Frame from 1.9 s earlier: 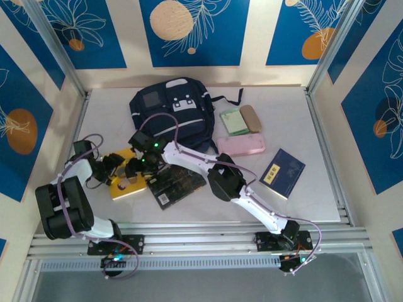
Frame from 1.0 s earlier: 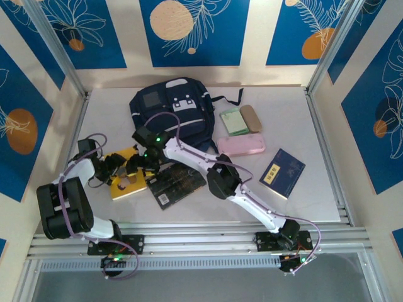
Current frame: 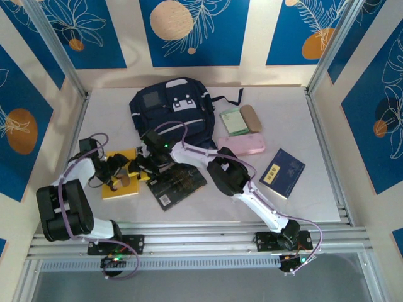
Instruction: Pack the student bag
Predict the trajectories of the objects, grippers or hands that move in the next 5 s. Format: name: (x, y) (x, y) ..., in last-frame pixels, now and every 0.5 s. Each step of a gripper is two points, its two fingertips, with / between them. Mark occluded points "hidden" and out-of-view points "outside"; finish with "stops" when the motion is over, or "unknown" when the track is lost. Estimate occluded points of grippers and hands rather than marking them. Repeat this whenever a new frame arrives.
yellow book: (120, 174) (118, 174) (118, 174) (120, 173) (120, 173) (120, 172) (120, 172) (125, 173) (137, 174) (147, 167) (164, 142)
robot's left gripper: (119, 178)/(128, 165) (103, 182)/(119, 166) (101, 183)/(116, 168) (106, 185)/(116, 170) (106, 186)/(116, 171) (106, 185)/(116, 171) (106, 184)/(116, 171) (116, 183)/(125, 169) (127, 189)/(136, 174) (120, 178)/(131, 161) (142, 158)/(148, 142)
robot's right gripper: (130, 176)/(138, 179) (130, 178)/(139, 179) (129, 178)/(140, 179) (127, 178)/(140, 179) (127, 176)/(137, 179) (131, 176)/(136, 179) (130, 177)/(136, 179) (122, 179)/(130, 182) (142, 181)/(147, 182) (153, 174)/(156, 174) (170, 150)/(172, 152)

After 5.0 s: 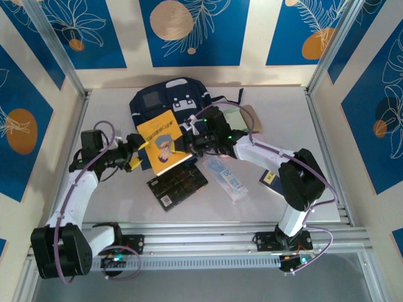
yellow book: (164, 142) (166, 143) (167, 141) (169, 138) (170, 136) (183, 136) (206, 139) (229, 142) (237, 143) (239, 144) (229, 136)
robot's left gripper: (142, 158)/(148, 142) (151, 146)/(154, 132) (150, 135)/(151, 130) (149, 135)/(149, 133) (152, 132)/(152, 130) (152, 140)/(155, 130) (169, 120)/(183, 119) (180, 114)/(190, 116) (183, 130)/(188, 131) (181, 118)/(181, 118) (164, 86)/(164, 86)
robot's right gripper: (170, 151)/(172, 152) (171, 150)/(172, 152) (174, 149)/(174, 151) (174, 138)/(179, 149) (178, 139)/(182, 148) (187, 141)/(189, 143) (240, 138)/(242, 139) (245, 148)/(247, 150) (244, 149)/(246, 150) (245, 149)/(247, 150) (240, 141)/(242, 143)

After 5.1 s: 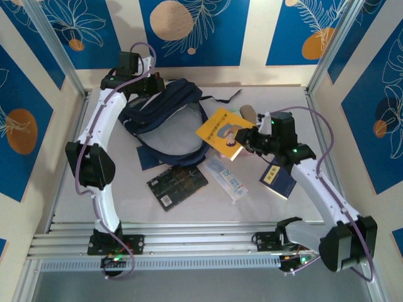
yellow book: (225, 133) (190, 116) hidden hidden hidden hidden hidden hidden hidden hidden hidden
black book: (177, 185) (177, 185) (177, 185) (177, 185) (177, 185) (177, 185) (177, 185) (177, 185) (172, 188) (165, 191) (163, 190)
navy backpack: (166, 122) (167, 121) (160, 120) (152, 118) (145, 115) (138, 112) (137, 120) stops
robot's left gripper: (164, 86)/(164, 86) (165, 84)/(165, 84) (164, 84)/(164, 84) (143, 82)/(143, 82) (129, 83)/(129, 83) (121, 77)/(121, 77) (128, 105)/(135, 98) (133, 167)/(142, 155) (140, 208)/(150, 194) (141, 209)/(151, 198) (141, 209)/(151, 200)
robot's right gripper: (233, 136)/(235, 138) (197, 118)/(198, 119) (152, 116)/(161, 124) (164, 102)/(178, 111) (184, 113)/(199, 119) (188, 149)/(205, 150) (188, 167)/(203, 166) (186, 172)/(201, 171) (183, 178)/(199, 179) (177, 188)/(192, 189) (180, 183)/(189, 186)

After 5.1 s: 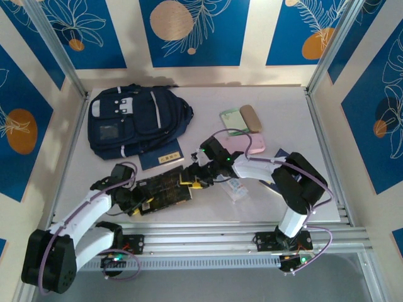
black book: (163, 190) (162, 188) (165, 185) (168, 183) (169, 180) (167, 173) (167, 169) (167, 159) (166, 148) (167, 142) (168, 141)
robot's left gripper: (141, 209)/(151, 200) (139, 202)/(153, 196) (136, 183)/(153, 179) (141, 179)/(159, 182) (144, 176)/(163, 183) (174, 177)/(185, 195) (176, 172)/(182, 182) (179, 177)/(180, 178) (158, 140)/(159, 140) (155, 140)/(156, 139) (154, 136)/(155, 135)
robot's right gripper: (180, 182)/(188, 186) (186, 184)/(186, 184) (190, 180)/(190, 180) (193, 177)/(193, 177) (192, 176)/(192, 176) (192, 171)/(192, 171) (191, 169)/(191, 169) (193, 163)/(196, 166) (210, 146)/(220, 156) (196, 158)/(202, 174) (184, 152)/(187, 171)

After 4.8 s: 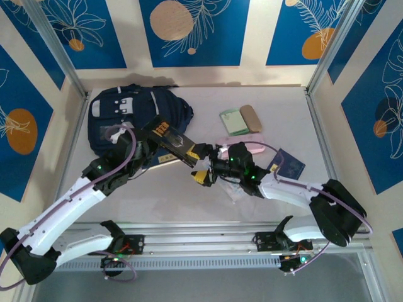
black book: (169, 142) (167, 142) (166, 145) (175, 149) (185, 150) (182, 153) (178, 154) (176, 152) (175, 150) (180, 147) (207, 143)
robot's left gripper: (156, 137)/(157, 136) (152, 138)/(153, 137) (148, 148)/(148, 146) (142, 165)/(152, 147) (154, 178)/(166, 163) (162, 168)/(167, 156) (163, 156)/(163, 153) (161, 156)/(162, 154) (161, 153)/(162, 151) (160, 152)/(160, 150) (158, 148)/(167, 139)
robot's right gripper: (188, 153)/(192, 172) (183, 148)/(184, 163) (191, 147)/(192, 150) (199, 147)/(200, 148) (209, 148)/(209, 149) (205, 150)/(205, 151) (202, 153)/(203, 155) (194, 149)/(196, 156) (187, 146)/(187, 154) (190, 146)/(190, 148) (222, 140)/(223, 142)

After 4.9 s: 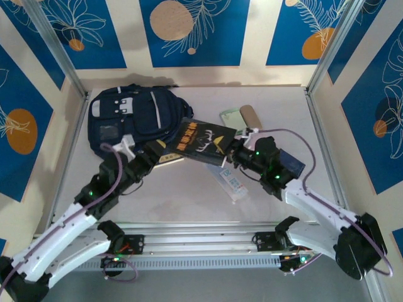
yellow book: hidden hidden hidden hidden hidden hidden (162, 144) (161, 145) (160, 144) (158, 142) (147, 132)
black book: (203, 142) (222, 149) (231, 147) (235, 143) (237, 143) (231, 136) (215, 136) (187, 138) (165, 134) hidden hidden
navy backpack: (137, 121) (137, 121) (137, 121) (137, 121) (139, 120) (150, 118) (161, 135) (164, 140) (162, 139) (159, 136) (147, 125)
blue book with yellow label: (160, 153) (160, 153) (160, 153) (160, 153) (160, 153) (159, 154) (164, 160) stops
robot's left gripper: (157, 154)/(164, 144) (152, 116)/(166, 108) (148, 107)/(159, 103) (159, 110)/(166, 106) (164, 107)/(164, 107) (153, 93)/(153, 93) (156, 106)/(156, 106) (158, 110)/(158, 110) (157, 109)/(157, 109) (149, 107)/(149, 107) (127, 91)/(127, 91)
robot's right gripper: (215, 141)/(216, 143) (234, 147)/(236, 147) (239, 144)/(241, 145) (244, 140)/(247, 141) (245, 140)/(247, 141) (242, 135)/(244, 136) (225, 131)/(227, 132) (196, 137)/(198, 138) (155, 138)/(158, 140) (154, 128)/(170, 134) (177, 116)/(193, 120)

